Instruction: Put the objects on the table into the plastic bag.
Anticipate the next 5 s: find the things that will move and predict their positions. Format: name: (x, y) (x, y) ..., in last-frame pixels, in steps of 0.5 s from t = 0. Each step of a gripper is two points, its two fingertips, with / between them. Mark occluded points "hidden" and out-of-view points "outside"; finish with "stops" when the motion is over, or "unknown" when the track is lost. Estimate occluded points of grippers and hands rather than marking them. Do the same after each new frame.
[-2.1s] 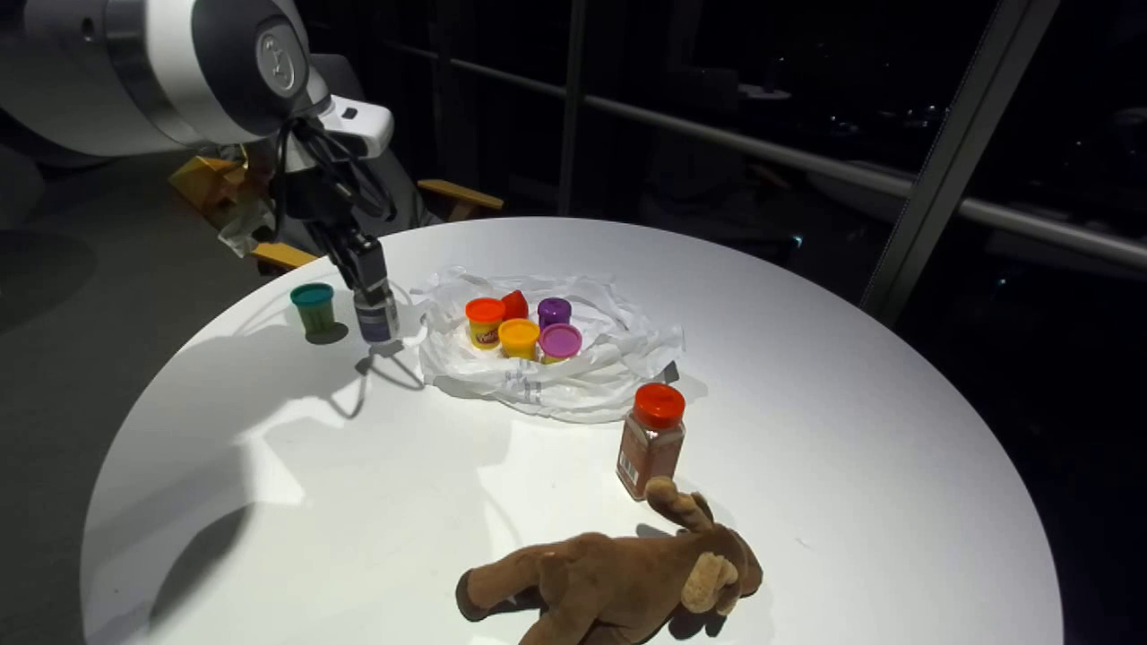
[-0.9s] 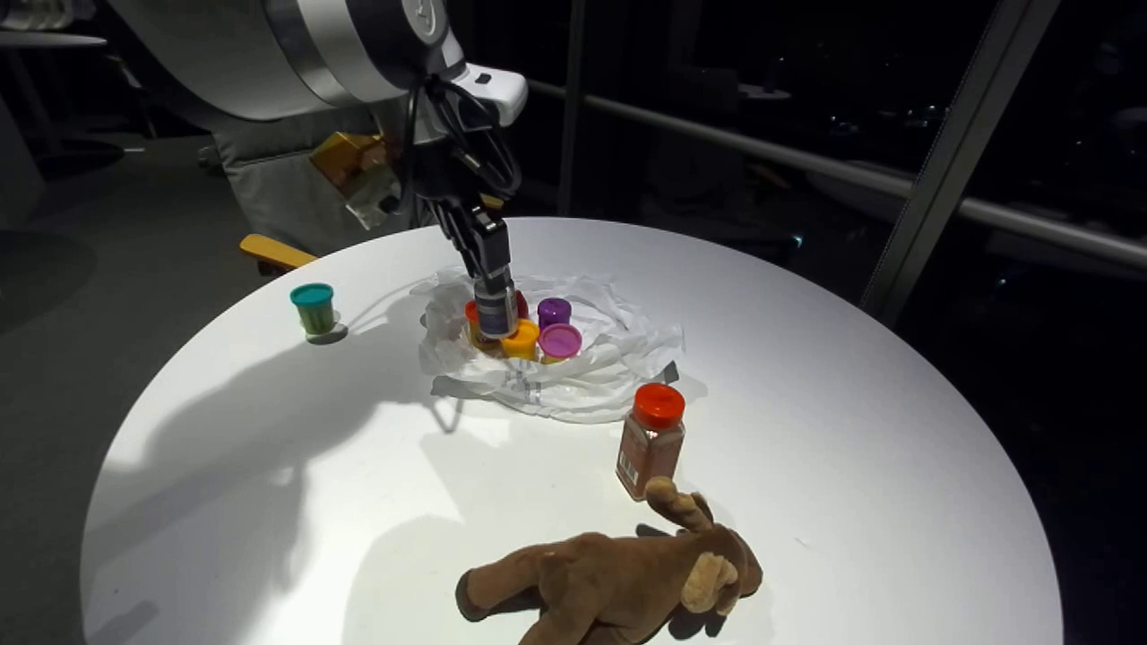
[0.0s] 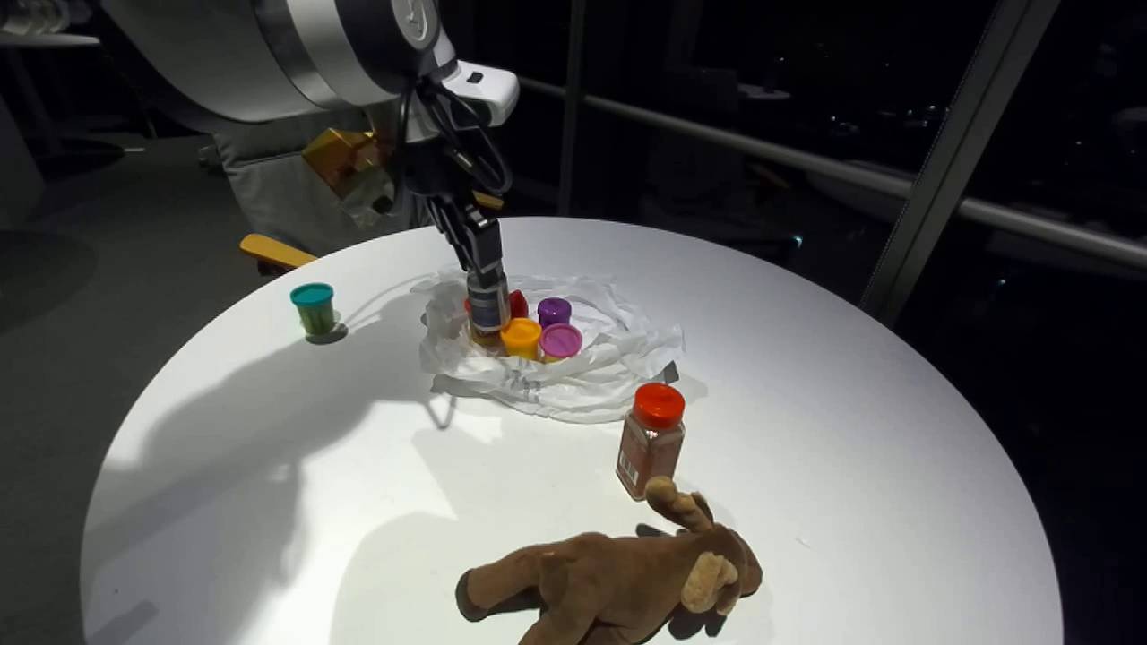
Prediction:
white pill bottle with purple label: (487, 299) (472, 301) (478, 324) stops
play dough tub with teal lid: (314, 308) (314, 308) (314, 308) (314, 308) (314, 308) (314, 308) (322, 303) (354, 284) (386, 264) (514, 253) (594, 267)
gripper: (489, 282)/(471, 268) (471, 283)/(453, 269) (483, 326)/(467, 310) (479, 300)/(451, 274) (365, 251)/(327, 226) (302, 289)/(261, 266) (337, 308)/(293, 289) (342, 314)/(316, 303) (392, 278)/(373, 270) (548, 235)/(530, 228) (637, 285)/(620, 272)

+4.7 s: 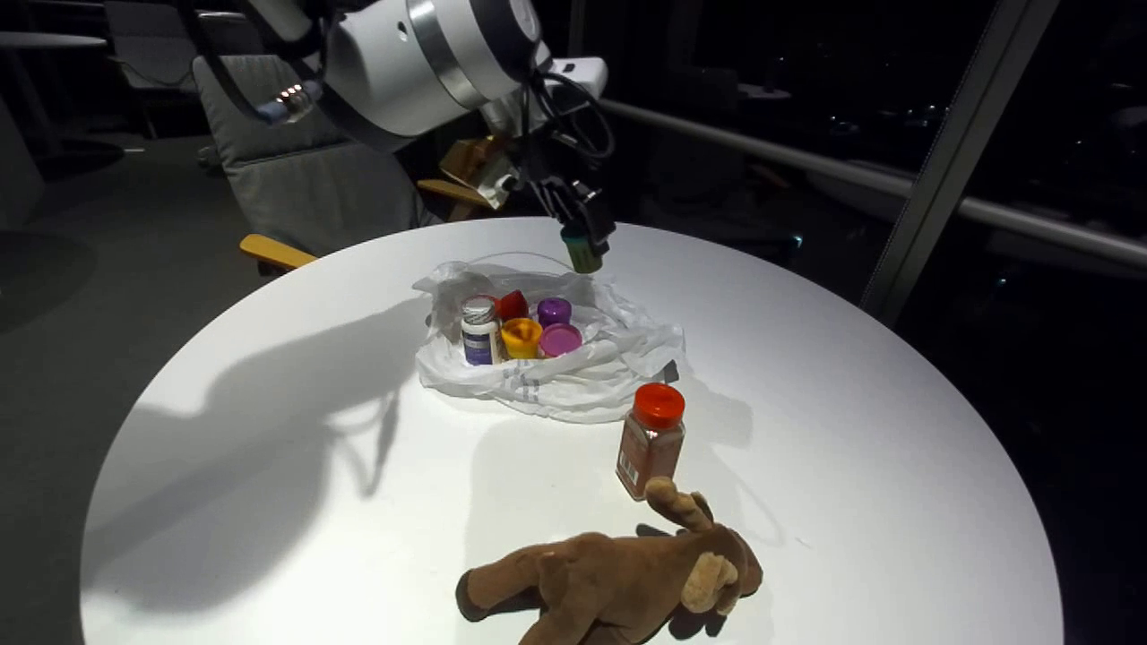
play dough tub with teal lid: (581, 249) (606, 283) (608, 305) (598, 322) stops
gripper: (603, 255)/(584, 245) (641, 300)/(624, 285) (614, 329)/(599, 312) (617, 343)/(592, 312) (640, 274)/(601, 251) (610, 259)/(553, 244) (582, 271)/(517, 252) (590, 276)/(527, 256) (643, 313)/(580, 283) (685, 370)/(617, 329) (683, 430)/(621, 379)

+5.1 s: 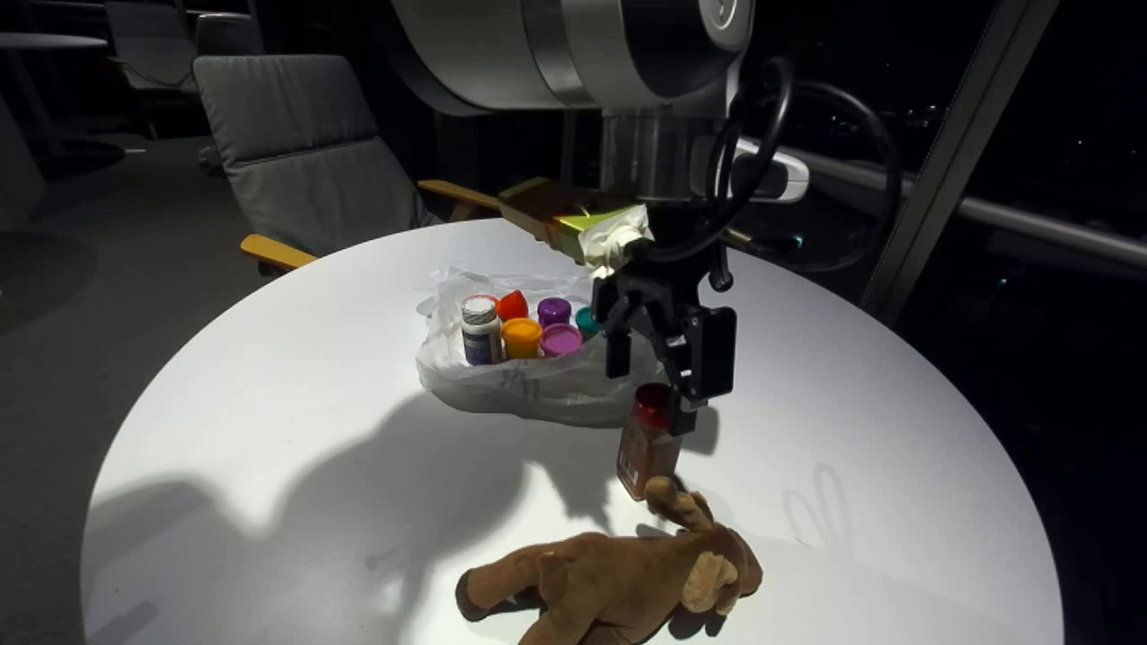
spice jar with red lid: (651, 443) (651, 443) (654, 437) (682, 386) (650, 233) (614, 219) (585, 254) (560, 282) stops
gripper: (682, 432)/(621, 380) (677, 444)/(623, 390) (671, 445)/(642, 413) (701, 387)/(671, 363) (677, 189)/(649, 179) (613, 231)/(593, 220) (596, 263)/(579, 251) (569, 281)/(552, 269) (578, 270)/(552, 254) (665, 188)/(621, 179) (699, 258)/(642, 240)

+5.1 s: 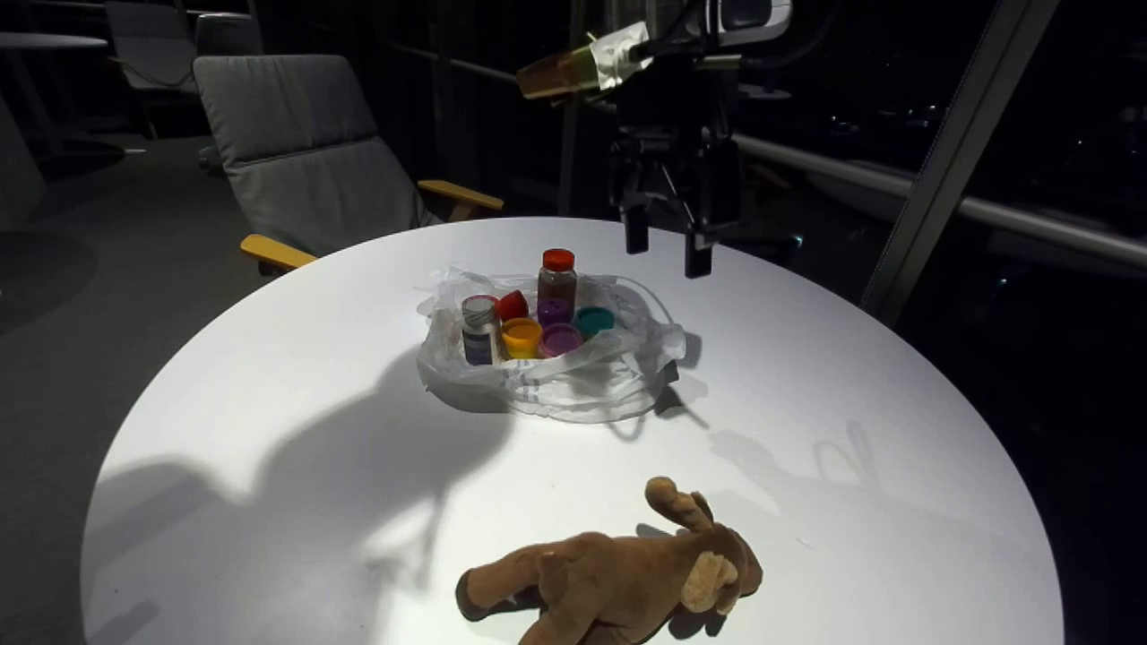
brown plush moose: (618, 577) (618, 577) (616, 578) (613, 581) (632, 562) (667, 393) (660, 213) (615, 226) (584, 274) (549, 273) (541, 280)
gripper: (701, 273)/(643, 253) (687, 446)/(623, 390) outside/(527, 588) outside/(574, 550) (581, 612)/(560, 570) (689, 396)/(680, 384) (614, 167)/(607, 161) (597, 232)/(592, 227) (565, 277)/(562, 272) (522, 269)/(518, 264) (543, 269)/(526, 248)

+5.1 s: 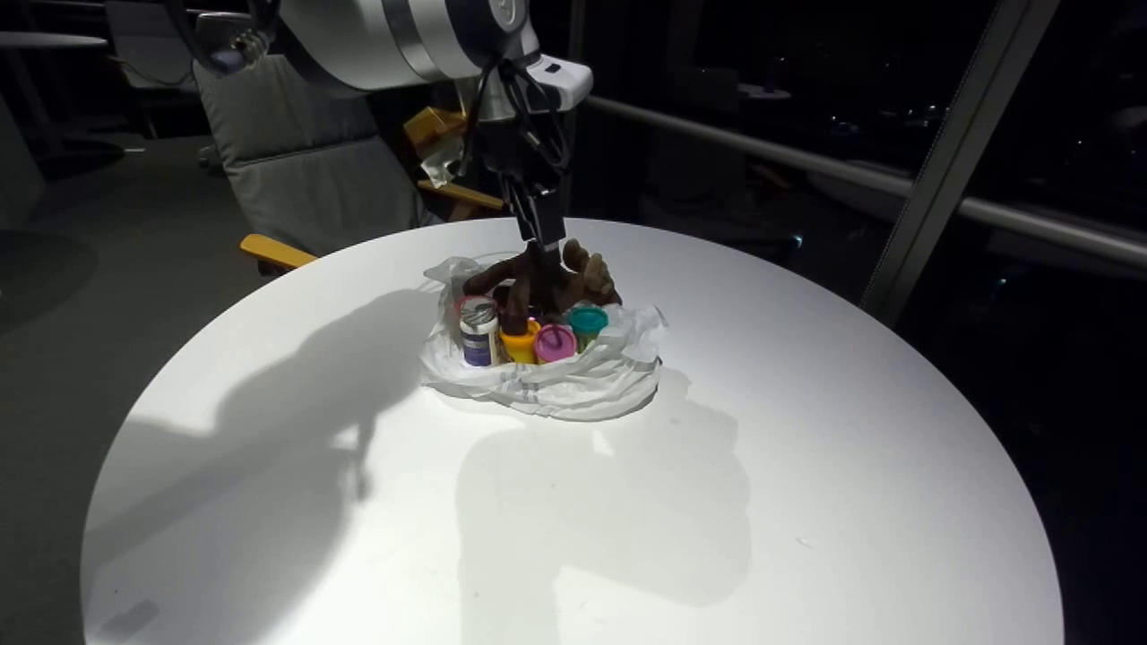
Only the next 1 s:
gripper: (553, 264)/(531, 239) (563, 224)/(531, 208) (511, 69)/(454, 102)

